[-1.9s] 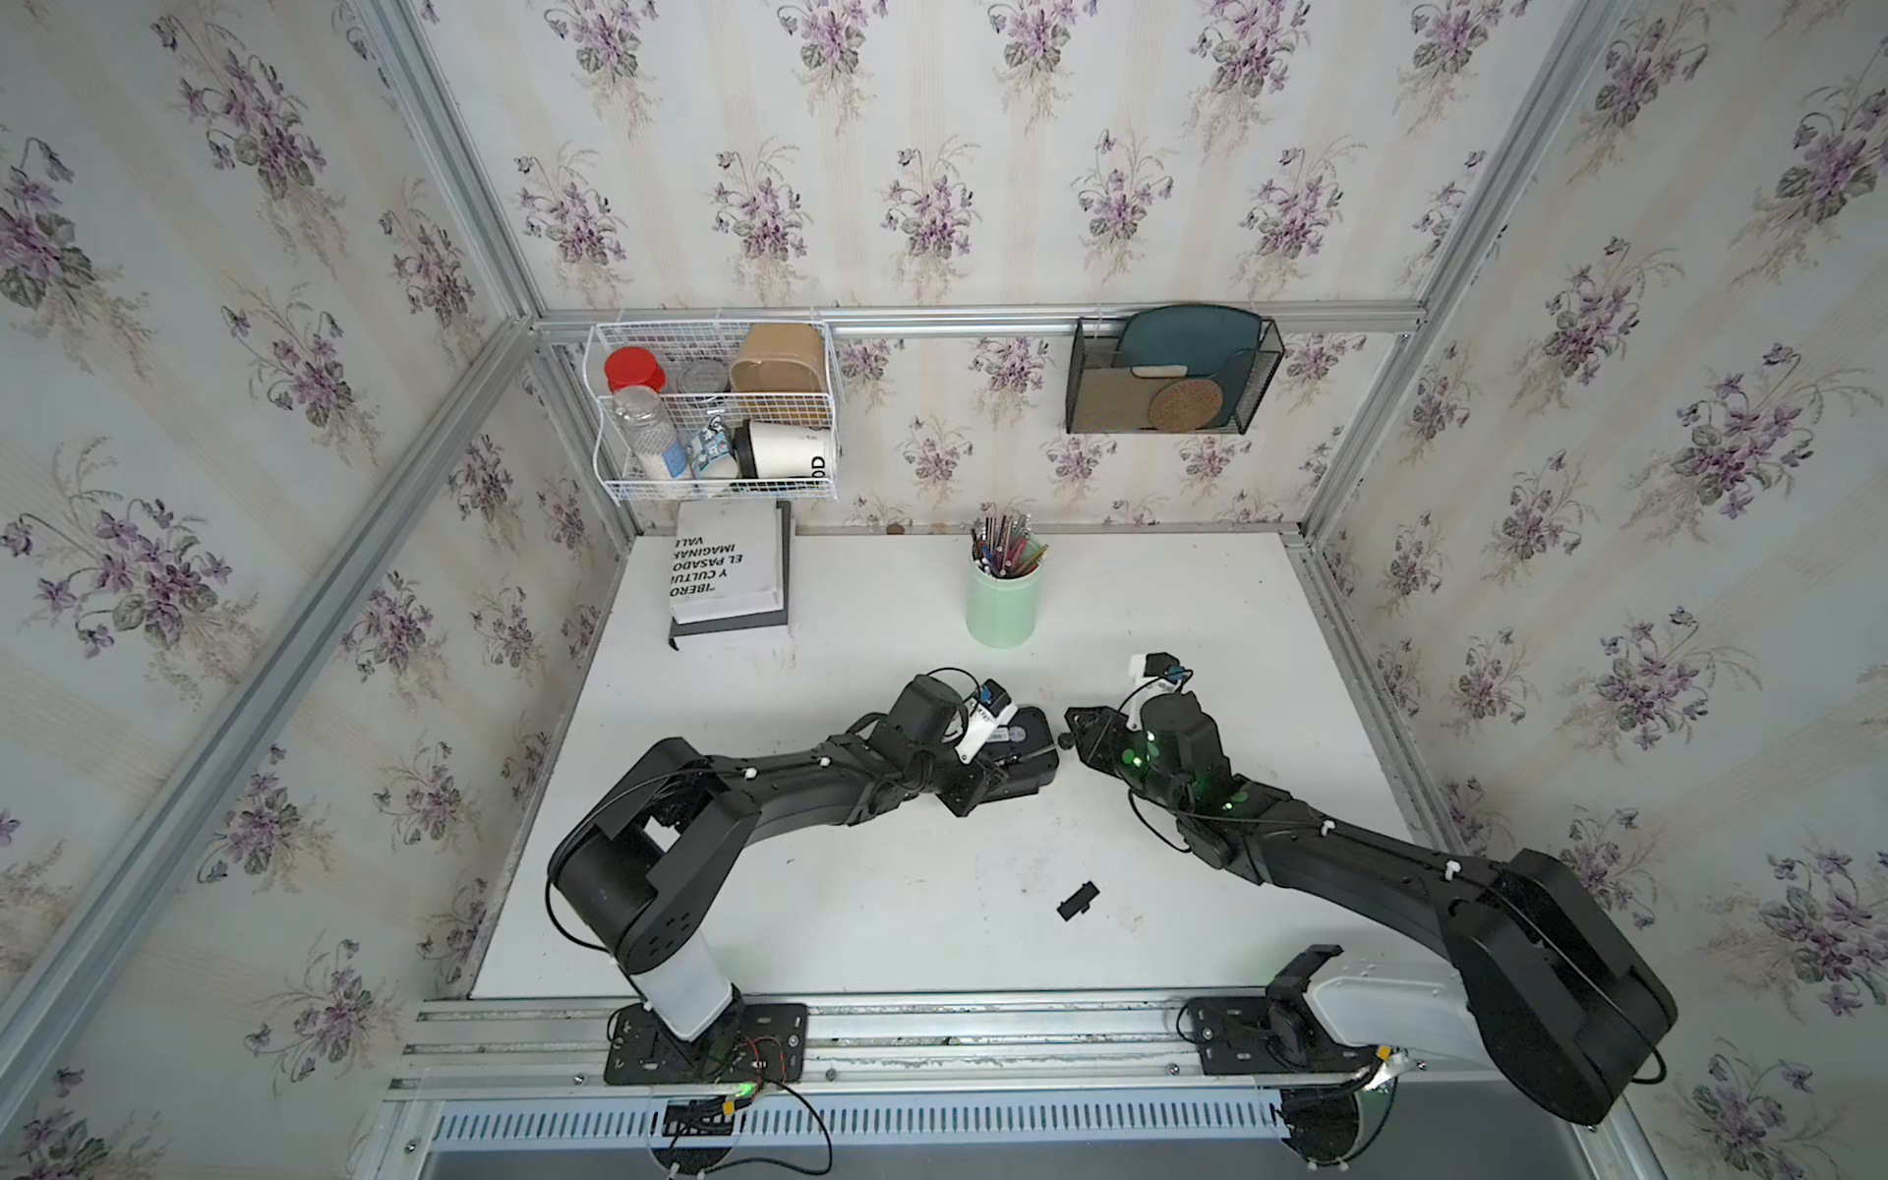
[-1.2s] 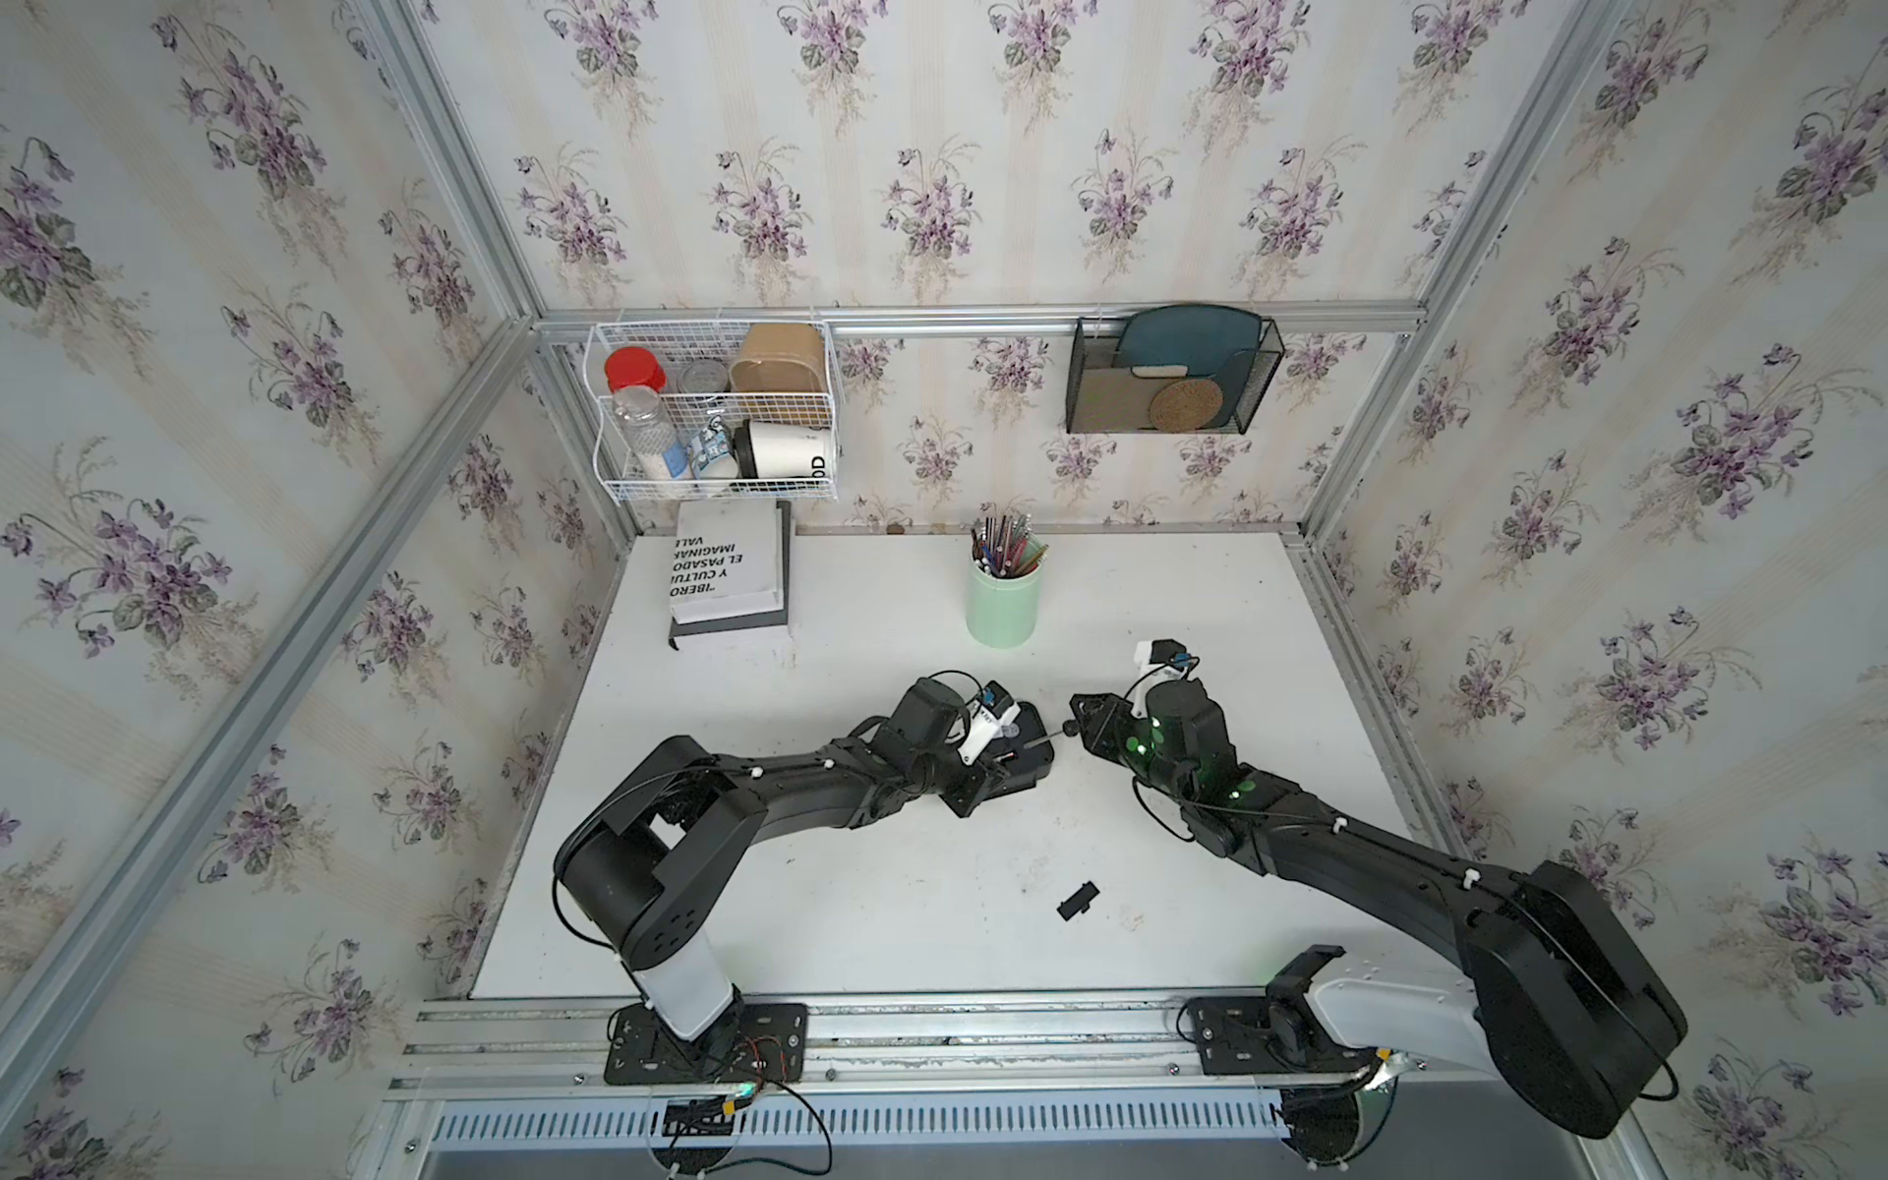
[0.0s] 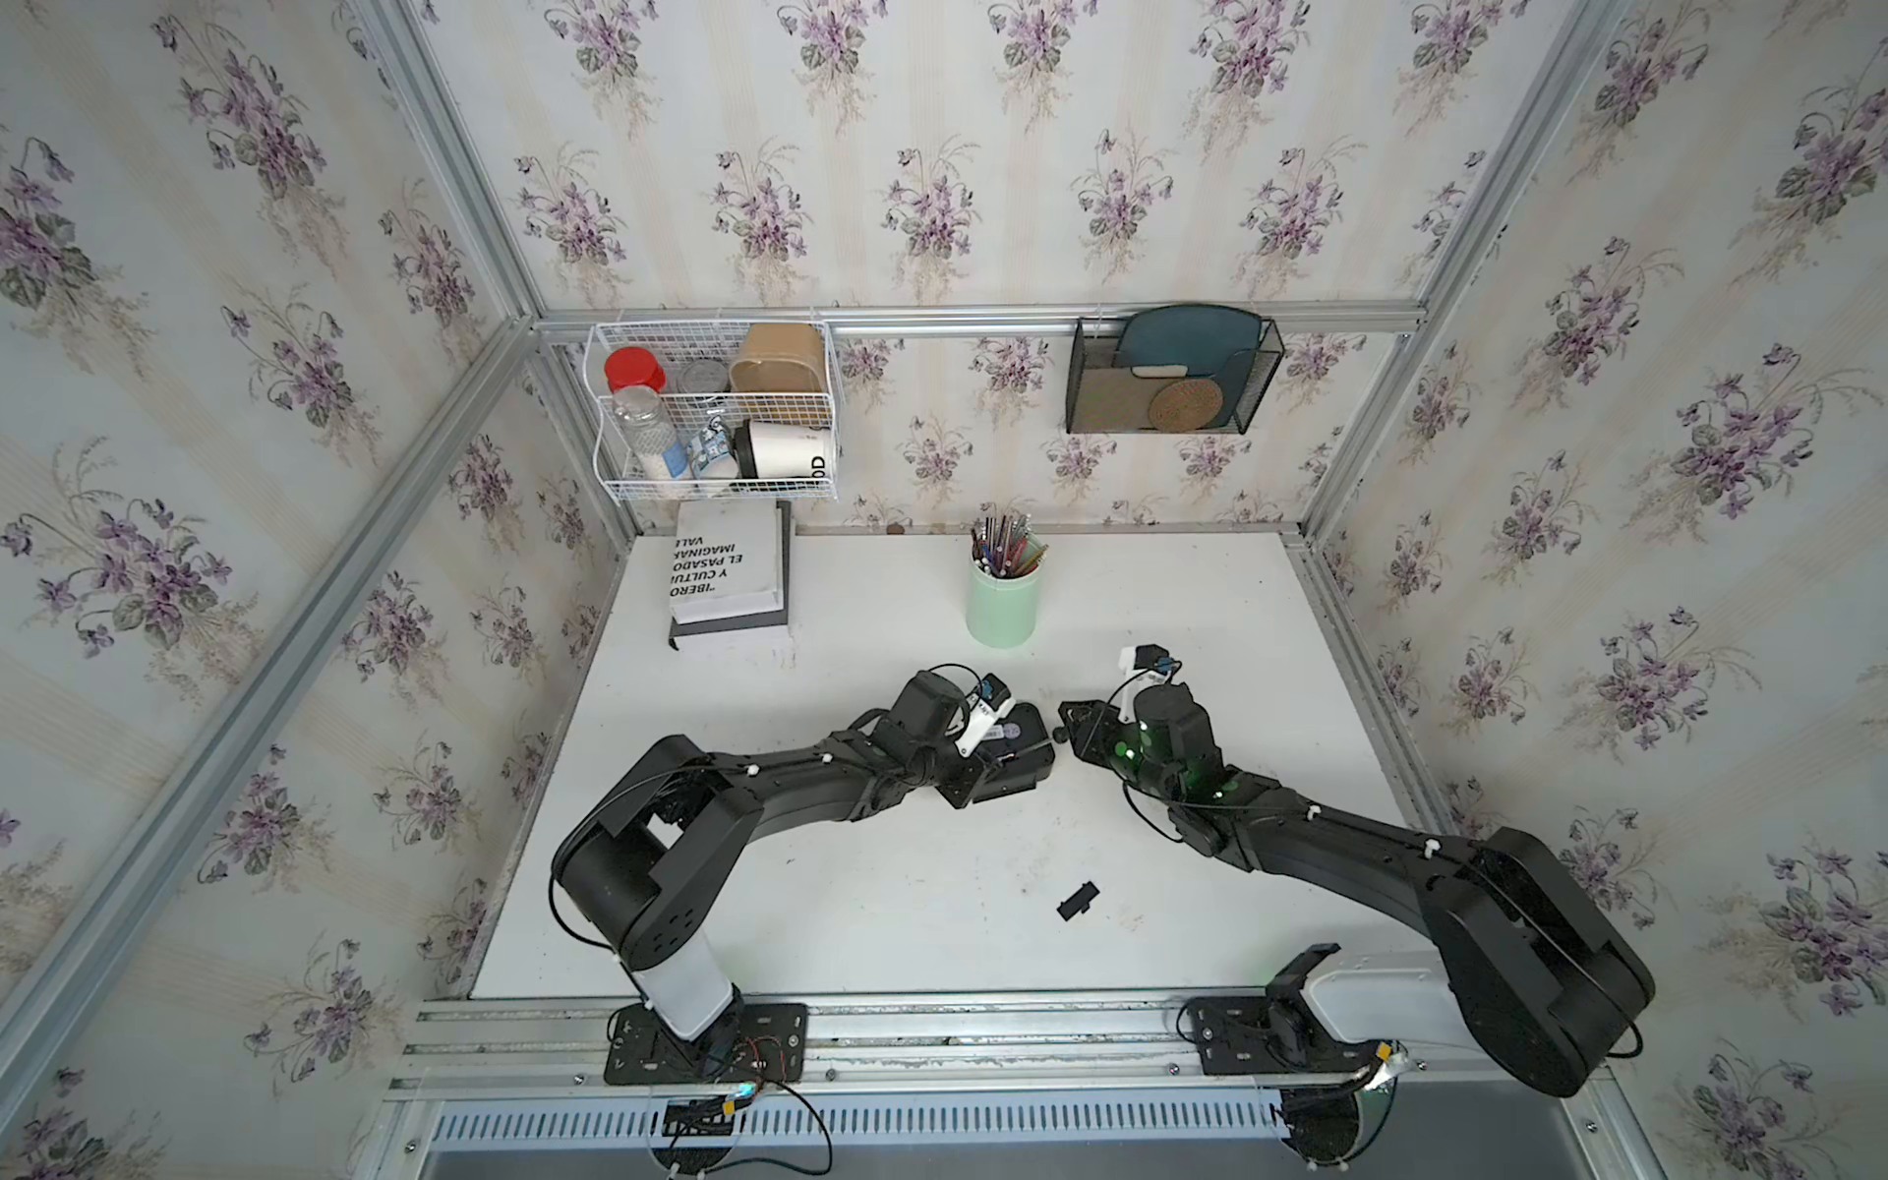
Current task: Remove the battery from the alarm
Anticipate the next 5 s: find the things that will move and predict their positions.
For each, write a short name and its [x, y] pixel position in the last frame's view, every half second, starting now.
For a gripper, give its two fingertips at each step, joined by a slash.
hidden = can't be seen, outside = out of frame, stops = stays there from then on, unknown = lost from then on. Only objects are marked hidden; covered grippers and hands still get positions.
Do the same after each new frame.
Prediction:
black and yellow screwdriver: [1068, 732] [1066, 725] [1059, 723] [1090, 709] [1130, 718] [1128, 779] [1099, 731] [1046, 693] [1019, 702] [1003, 708] [1003, 708]
robot's left gripper: [981, 752]/[999, 769] [988, 749]/[1004, 765] [992, 747]/[1005, 760] [990, 751]/[996, 756] [952, 719]/[959, 723] [884, 778]/[892, 780] [874, 779]/[904, 782] [890, 783]/[921, 791] [931, 820]/[960, 837] [913, 813]/[944, 828] [907, 813]/[938, 827]
robot's right gripper: [1062, 707]/[1074, 711] [1058, 702]/[1069, 707] [1044, 695]/[1054, 700] [1054, 687]/[1064, 691] [1149, 696]/[1158, 705] [1149, 757]/[1159, 775] [1162, 724]/[1196, 766] [1099, 838]/[1149, 852] [1082, 897]/[1124, 906] [1070, 891]/[1096, 902] [1078, 894]/[1099, 903]

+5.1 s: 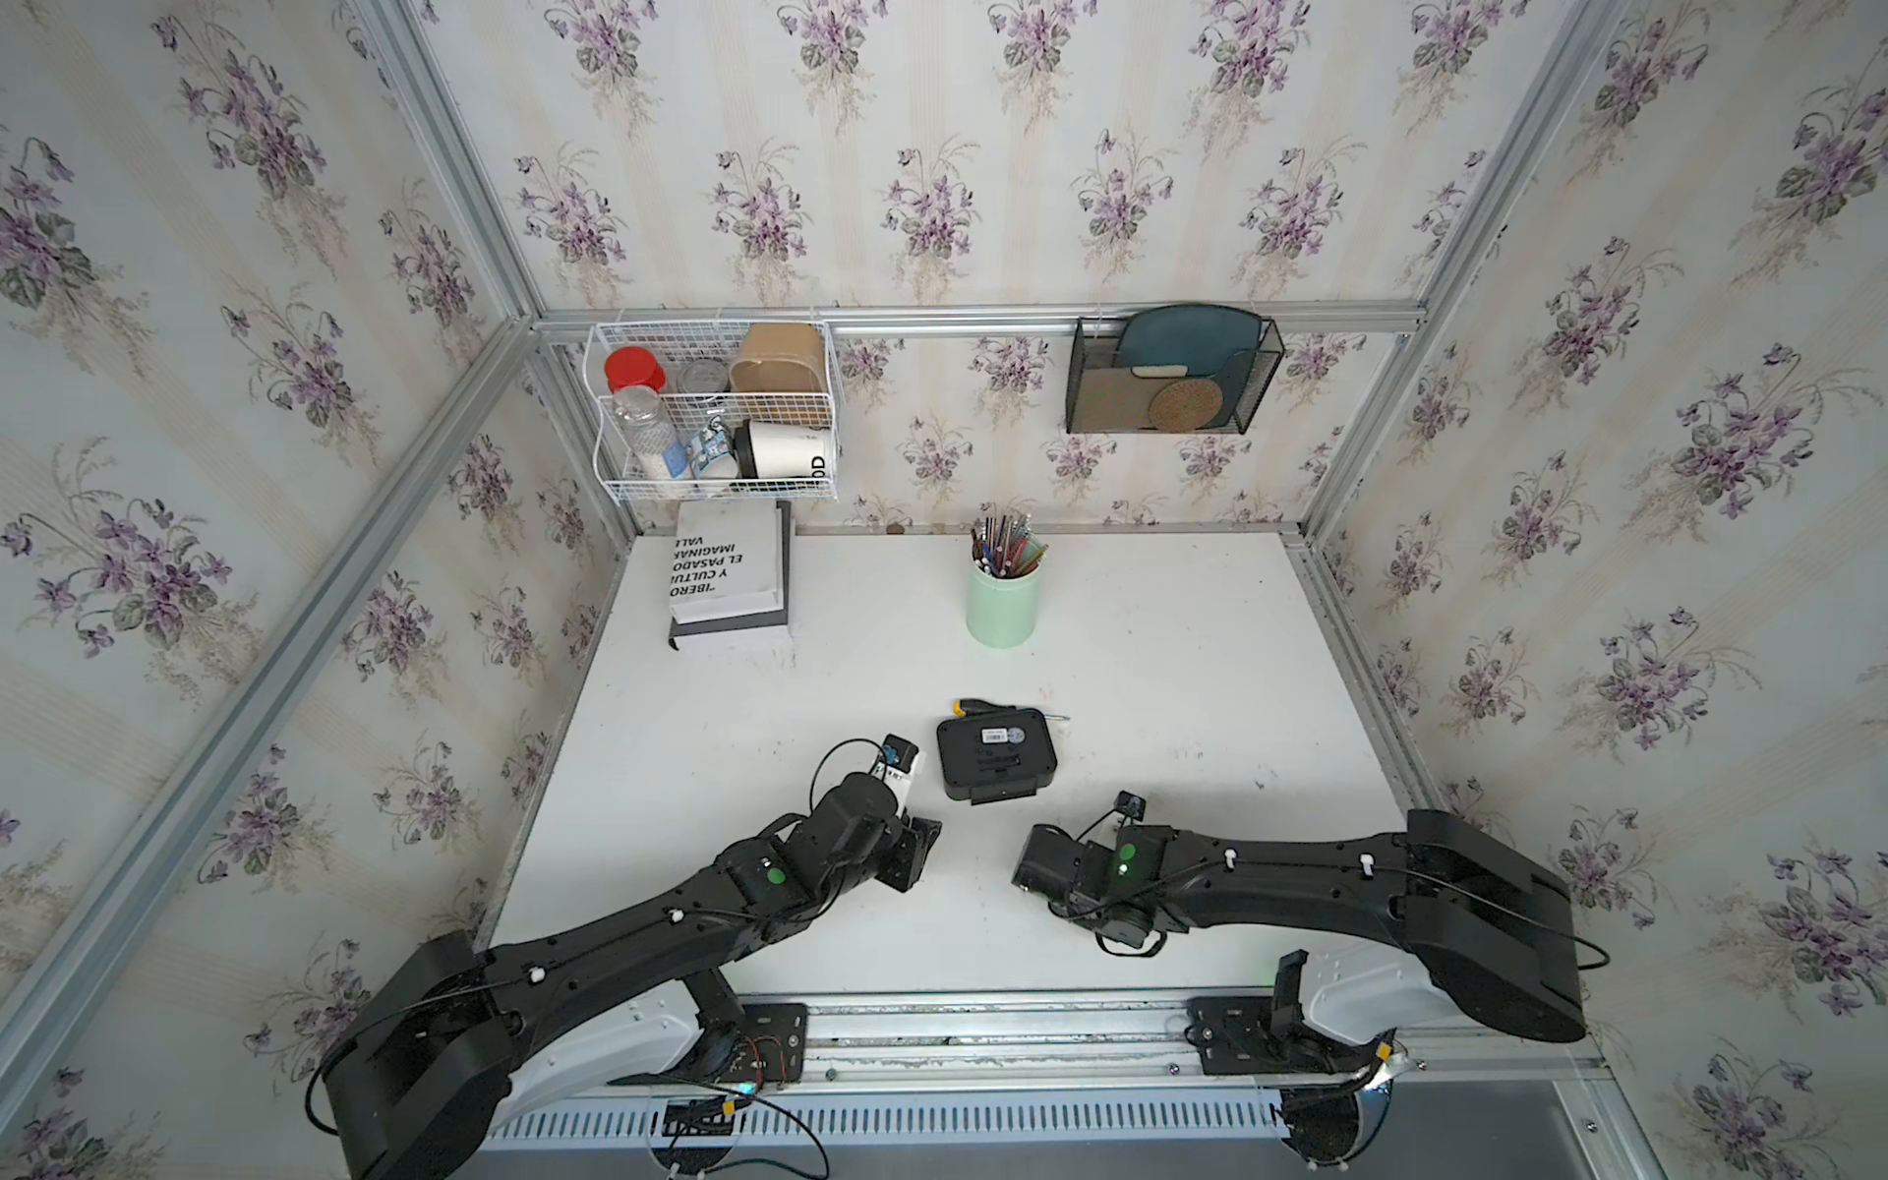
robot's left gripper: [907, 812]/[938, 827] [904, 814]/[936, 828] [917, 820]/[948, 833] [986, 865]/[1009, 874] [1026, 855]/[1044, 860] [1038, 845]/[1047, 848] [1038, 818]/[1038, 818] [1029, 733]/[1029, 734] [1040, 745]/[1040, 746] stops
robot's right gripper: [1080, 894]/[1098, 902] [1082, 893]/[1090, 896] [1070, 885]/[1075, 887] [1061, 850]/[1066, 852] [1058, 835]/[1063, 838] [1054, 834]/[1060, 837] [1044, 809]/[1071, 822] [1079, 756]/[1087, 744] [1074, 742]/[1075, 723] [1063, 754]/[1058, 738] [1049, 749]/[1047, 737]

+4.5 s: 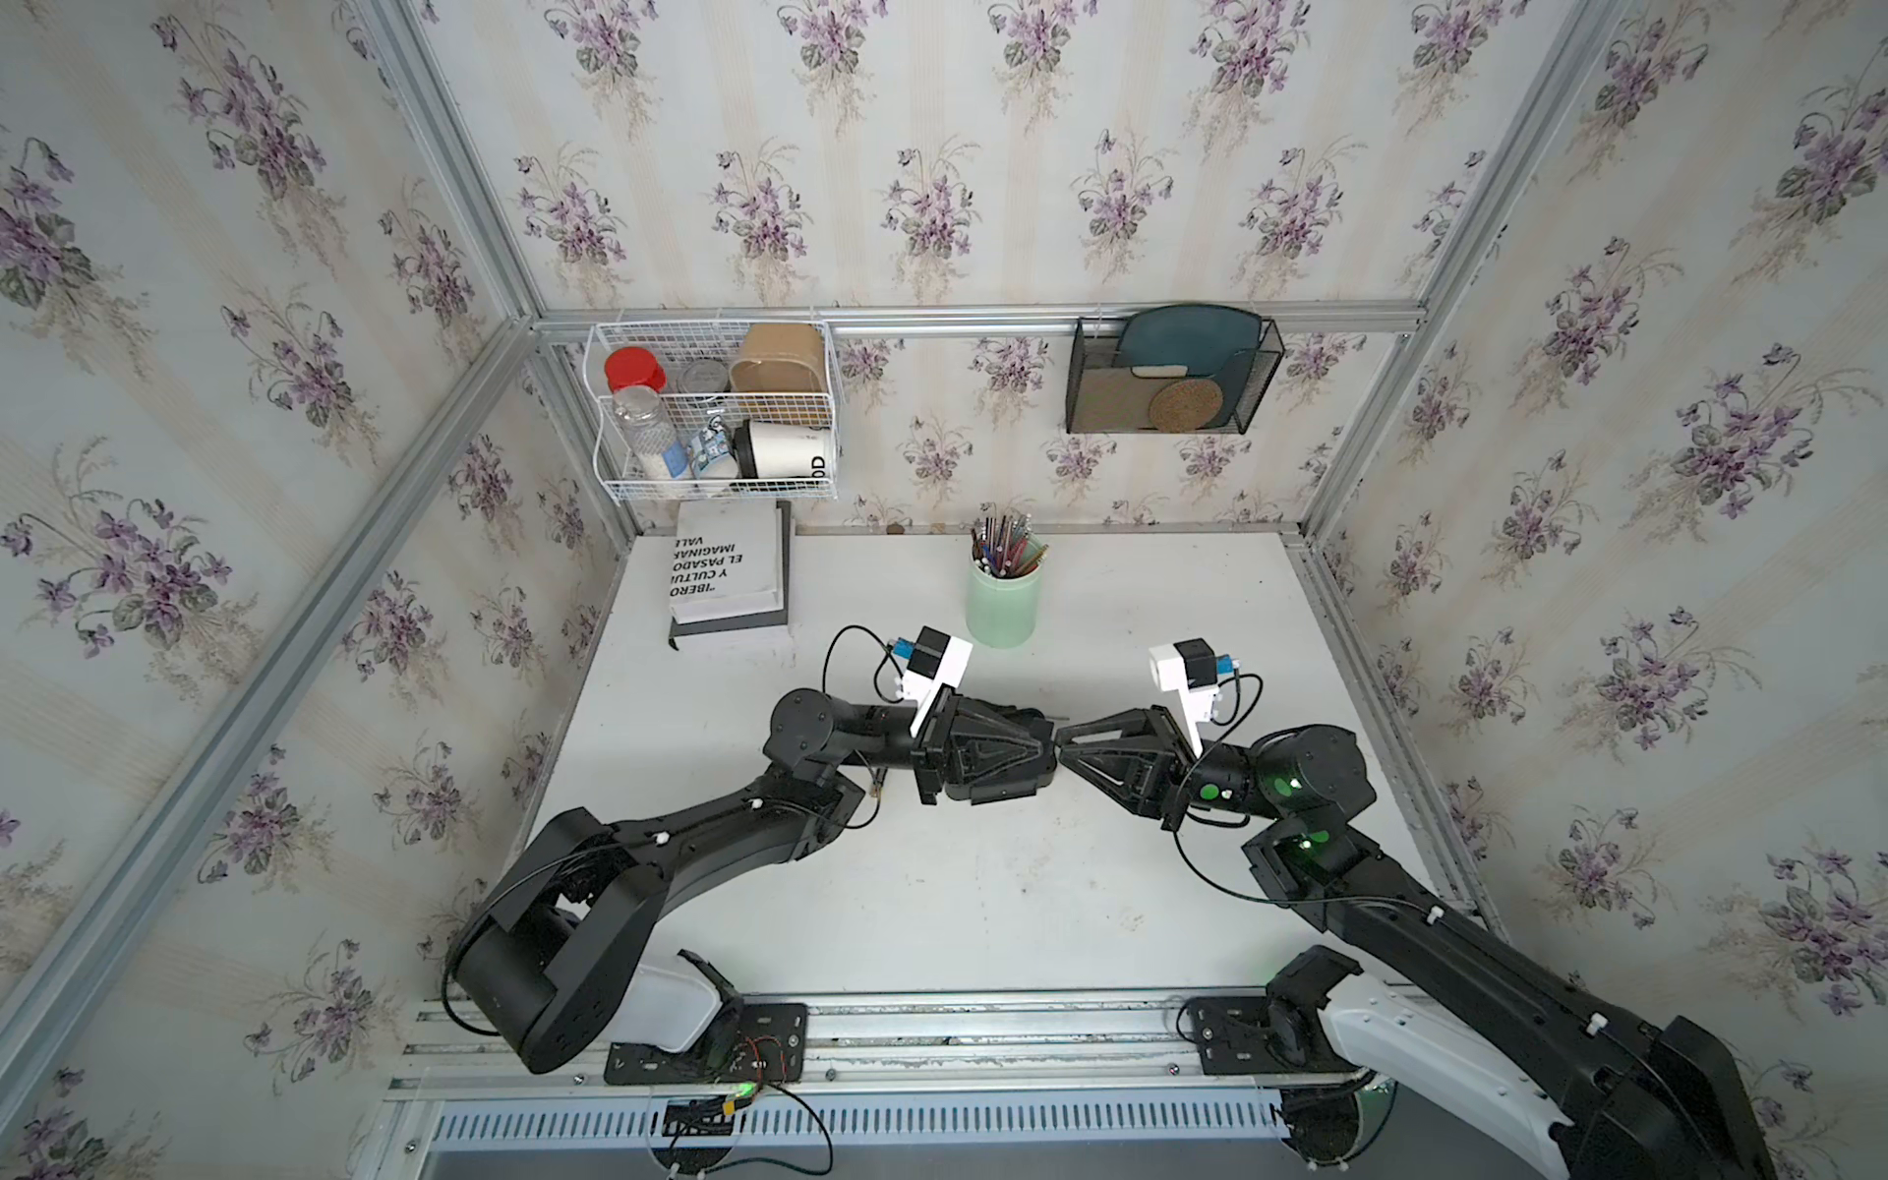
robot's left gripper: [1041, 746]/[1041, 747] [1042, 745]/[1042, 746] [1041, 747]/[1041, 748] [1035, 731]/[1032, 760] [927, 722]/[946, 736] [922, 742]/[942, 739] stops
robot's right gripper: [1062, 754]/[1057, 738] [1050, 749]/[1047, 737] [1051, 749]/[1049, 743] [1052, 746]/[1051, 740] [1021, 696]/[1026, 692] [1001, 765]/[1006, 758] [1002, 777]/[1004, 769] [1001, 769]/[1003, 762] stops

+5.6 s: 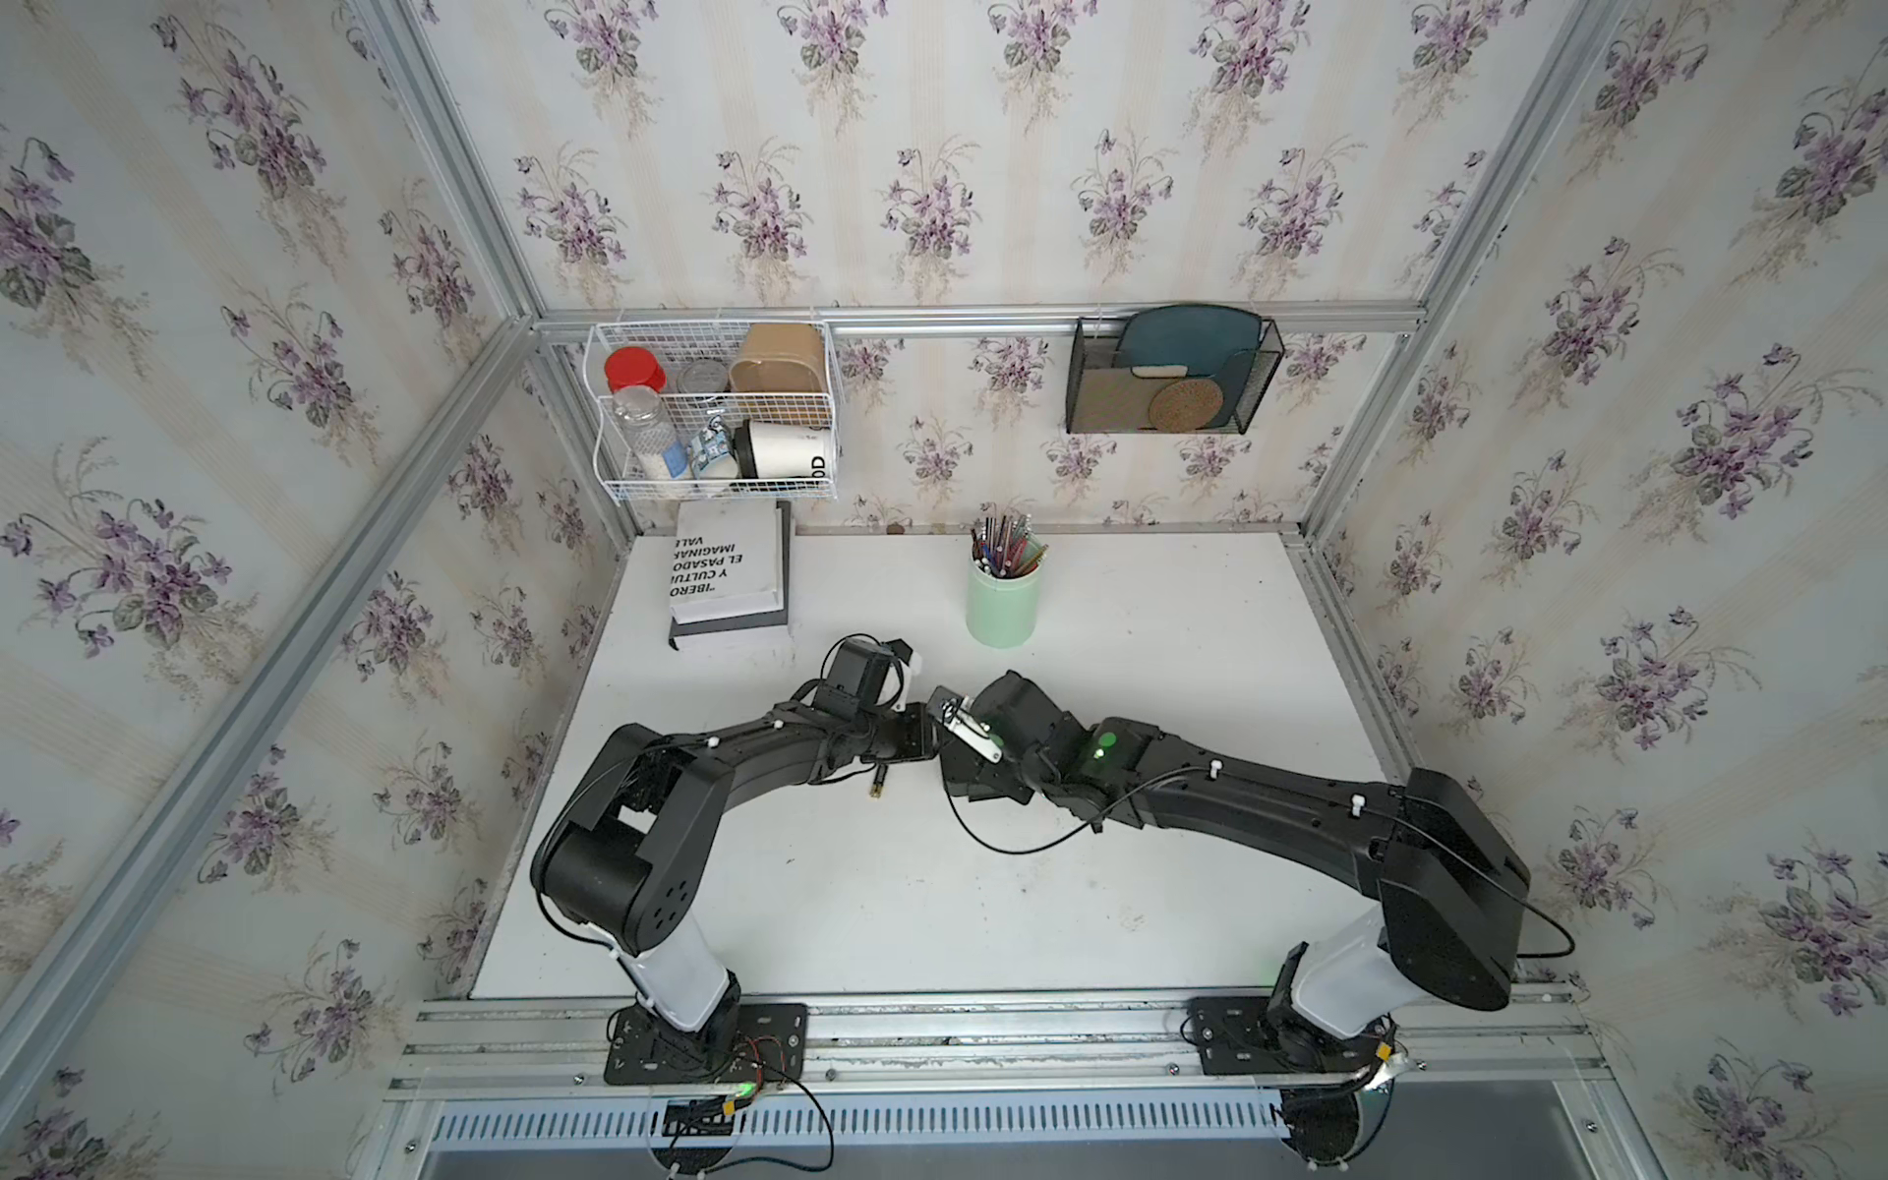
black alarm clock: [997, 752] [997, 752] [994, 752] [991, 755] [991, 776] [997, 788] stops
robot's left gripper: [934, 739]/[952, 736] [924, 726]/[945, 723] [945, 688]/[969, 685] [957, 712]/[979, 710] [946, 773]/[969, 770] [950, 785]/[974, 782] [948, 749]/[968, 749] stops
robot's right gripper: [986, 745]/[999, 722] [1025, 759]/[1053, 760] [1036, 755]/[1062, 776] [1024, 742]/[1051, 768] [1015, 703]/[1049, 727] [1043, 689]/[1084, 705] [1006, 762]/[1037, 771] [1013, 775]/[1033, 782] stops

